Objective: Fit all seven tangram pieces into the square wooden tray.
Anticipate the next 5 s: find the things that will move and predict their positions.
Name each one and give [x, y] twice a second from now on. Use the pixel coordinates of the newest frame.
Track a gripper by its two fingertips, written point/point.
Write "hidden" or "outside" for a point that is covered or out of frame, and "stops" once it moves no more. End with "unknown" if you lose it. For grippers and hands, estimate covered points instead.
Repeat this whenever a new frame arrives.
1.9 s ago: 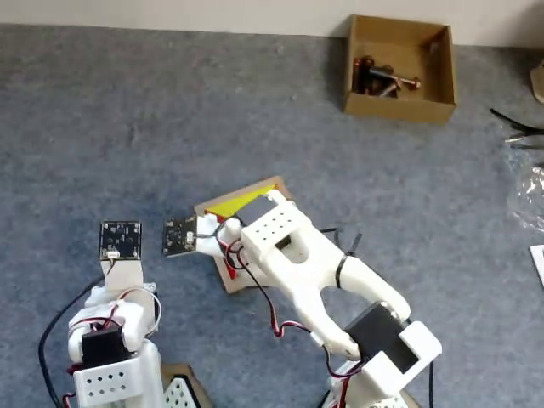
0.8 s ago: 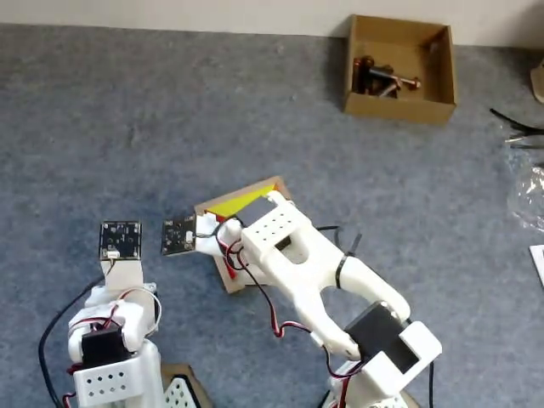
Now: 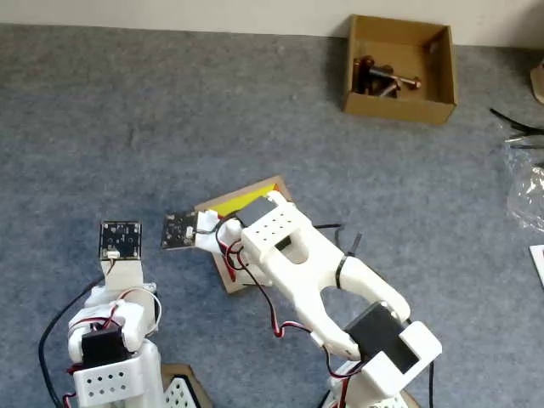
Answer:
right gripper: [258, 252]/[258, 242] [261, 250]/[262, 240] [263, 249]/[264, 240] [262, 251]/[262, 242] [260, 254]/[260, 245] [257, 258]/[257, 249] [256, 258]/[257, 249] [259, 250]/[262, 243] [262, 252]/[268, 245] [263, 250]/[269, 243] [276, 242]/[282, 236]

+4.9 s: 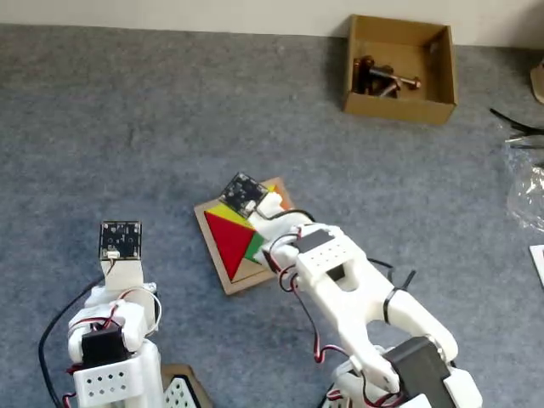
right gripper: [269, 246]/[275, 240] [301, 225]/[308, 221] [345, 210]/[353, 207] [366, 234]/[375, 232] [371, 250]/[380, 249] [366, 271]/[374, 270] [364, 282]/[372, 280] [364, 286]/[372, 284] [372, 290]/[381, 289] [377, 290]/[386, 291] [377, 290]/[386, 291]

